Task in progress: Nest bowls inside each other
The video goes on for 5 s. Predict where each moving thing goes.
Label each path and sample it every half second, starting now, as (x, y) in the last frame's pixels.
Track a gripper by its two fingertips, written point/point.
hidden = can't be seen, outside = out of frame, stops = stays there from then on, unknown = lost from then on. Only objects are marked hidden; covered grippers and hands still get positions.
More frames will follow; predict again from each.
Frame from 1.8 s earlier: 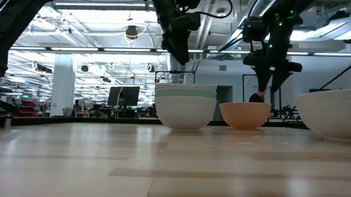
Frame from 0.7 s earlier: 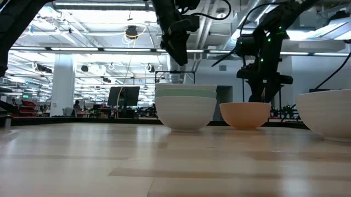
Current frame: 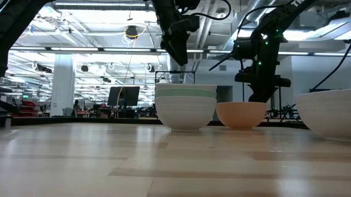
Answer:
orange bowl: (241, 116) (242, 116) (240, 114) (229, 95) (211, 80) (193, 61) (179, 60) (172, 64) (171, 71) (174, 86) (171, 84)
white bowl: (186, 114) (186, 114) (186, 114) (186, 114) (181, 114) (174, 113) (171, 113) (171, 113) (171, 113) (172, 113) (169, 113)
green bowl: (186, 107) (186, 107) (186, 107) (186, 107) (181, 106) (174, 105) (171, 105) stops
white bowl: (186, 101) (186, 101) (186, 101) (186, 101) (181, 95) (174, 93) (171, 92) (171, 92) (171, 94) (172, 96) (169, 95)
robot's left gripper: (183, 65)/(186, 63) (181, 66)/(184, 64) (176, 71)/(178, 71) (149, 61)/(150, 60) (129, 89)/(130, 88) (121, 82)/(122, 82) (112, 79)/(114, 79) (110, 75)/(111, 75) stops
robot's right gripper: (258, 108)/(260, 108) (258, 108)/(258, 108) (256, 105)/(256, 105) (244, 84)/(244, 84) (226, 70)/(227, 70) (206, 54)/(206, 54) (198, 54)/(199, 54) (192, 59)/(193, 60) (188, 56)/(191, 58) (187, 62)/(197, 68) (189, 72)/(190, 72)

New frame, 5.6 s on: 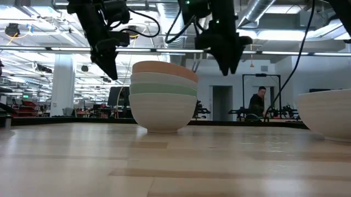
white bowl: (342, 115) (342, 115) (342, 115) (342, 115) (343, 114) (346, 111) (344, 115) (344, 115) (344, 115) (339, 114) (315, 106)
robot's left gripper: (116, 80)/(117, 80) (121, 78)/(121, 77) (122, 77)/(122, 76) (123, 77)/(124, 75) (117, 79)/(119, 78) stops
robot's right gripper: (226, 75)/(233, 74) (243, 24)/(255, 29) (307, 56)/(321, 60) (341, 69)/(350, 73) (349, 95)/outside (341, 98)/outside (345, 89)/outside (347, 95)/outside (349, 103)/outside (350, 109)/outside (343, 108)/(345, 108)

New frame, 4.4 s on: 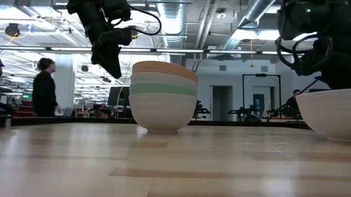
white bowl: (344, 115) (319, 108) (295, 100) (246, 66) (205, 49) (175, 43) (168, 49) (167, 57) (165, 68) (164, 74) (164, 74)
robot's left gripper: (119, 78)/(120, 77) (119, 78)/(120, 77) (119, 78)/(121, 77) (120, 78)/(121, 77) (119, 78)/(120, 77) (118, 77)/(119, 76) (114, 66)/(115, 65) (116, 65)/(117, 64) (116, 65)/(117, 64) (116, 65)/(117, 64) (122, 52)/(123, 50)
robot's right gripper: (349, 109)/outside outside (314, 98)/(315, 98) (262, 65)/(263, 66) (223, 51)/(224, 51) (191, 48)/(192, 49) (187, 55)/(188, 56) (187, 56)/(189, 58) (183, 61)/(188, 64) (186, 63)/(197, 69) (184, 38)/(192, 43)

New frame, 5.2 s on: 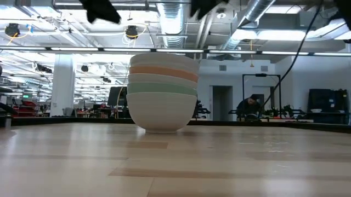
robot's left gripper: (122, 24)/(122, 22) (76, 9)/(77, 5) (95, 37)/(96, 32) (96, 45)/(97, 41) (95, 17)/(92, 12) (93, 15)/(91, 9) (97, 44)/(98, 40) (98, 66)/(99, 63) stops
robot's right gripper: (191, 18)/(198, 21) (233, 7)/(241, 7) (246, 22)/(257, 23) (234, 26)/(245, 24) (242, 27)/(255, 30) (273, 11)/(282, 17) (299, 22)/(308, 28) (296, 46)/(305, 52) (294, 61)/(303, 68) (295, 60)/(305, 64) (293, 60)/(302, 68)

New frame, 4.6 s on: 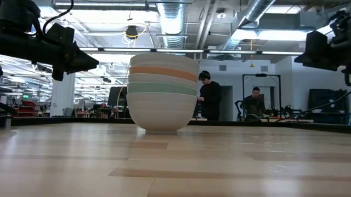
robot's left gripper: (97, 66)/(98, 63) (96, 66)/(98, 64) (95, 66)/(97, 64) (95, 66)/(97, 64) (95, 66)/(97, 64) (96, 64)/(98, 61) (98, 53)/(96, 49) (96, 48)/(92, 44) (99, 51)/(98, 47) stops
robot's right gripper: (295, 60)/(304, 64) (292, 58)/(301, 66) (297, 24)/(296, 40) outside/(293, 13) outside (307, 24)/(308, 45) (248, 7)/(240, 26) (227, 12)/(220, 28) (255, 2)/(246, 17) outside (273, 17)/(267, 31)

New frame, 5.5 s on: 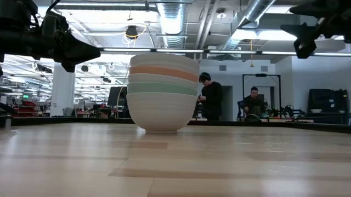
robot's left gripper: (100, 54)/(100, 51) (100, 54)/(100, 51) (94, 42)/(90, 38) (95, 51)/(92, 48) (97, 60)/(95, 57) stops
robot's right gripper: (289, 12)/(279, 29) (291, 9)/(278, 28) (288, 18)/(276, 35) (288, 23)/(276, 40) stops

